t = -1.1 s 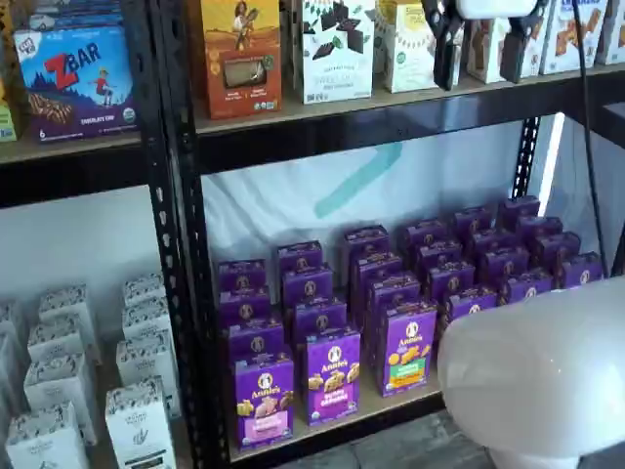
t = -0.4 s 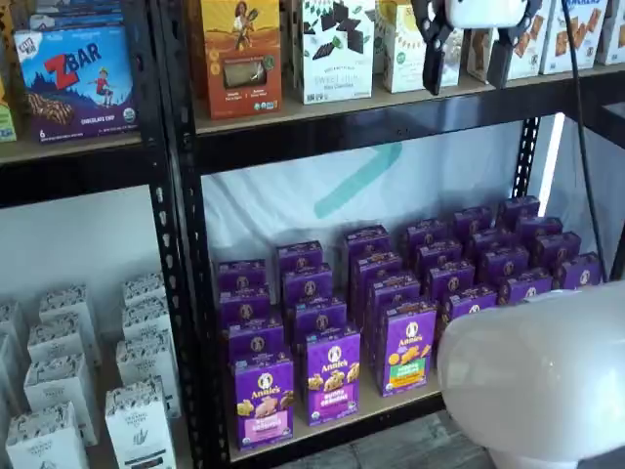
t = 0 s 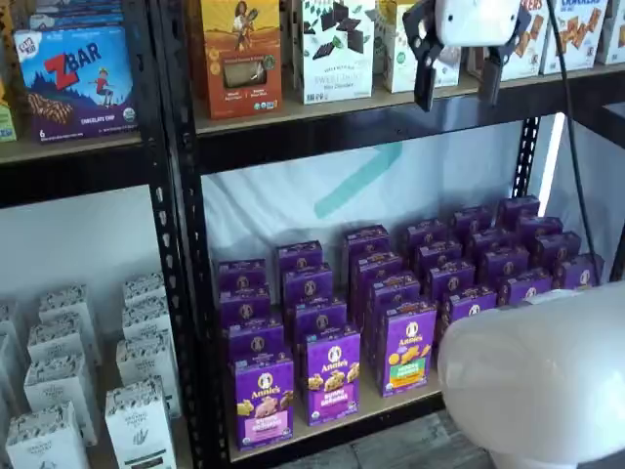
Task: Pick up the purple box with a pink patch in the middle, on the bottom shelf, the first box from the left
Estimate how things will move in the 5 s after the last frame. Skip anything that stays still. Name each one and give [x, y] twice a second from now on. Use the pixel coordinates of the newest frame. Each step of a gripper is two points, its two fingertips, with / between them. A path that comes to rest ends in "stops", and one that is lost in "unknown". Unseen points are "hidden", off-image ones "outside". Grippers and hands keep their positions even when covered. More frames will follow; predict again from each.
white gripper with black fingers: [425, 109]/[488, 104] [410, 144]/[471, 139] [400, 176]/[459, 170] [392, 207]/[449, 200] [383, 244]/[437, 237] [375, 281]/[427, 272] [366, 308]/[417, 298] [356, 336]/[405, 324] [343, 363]/[391, 351] [327, 375]/[376, 365] [313, 375]/[361, 365]

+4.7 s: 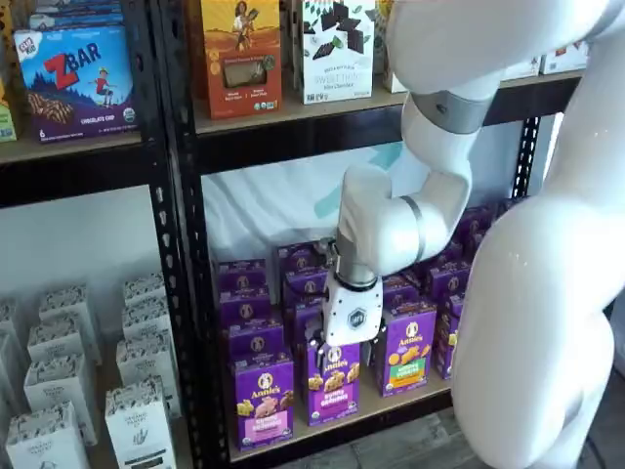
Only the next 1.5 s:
white gripper with black fingers: [320, 375]/[369, 365] [309, 375]/[356, 365] [297, 375]/[342, 365] [287, 372]/[331, 363]

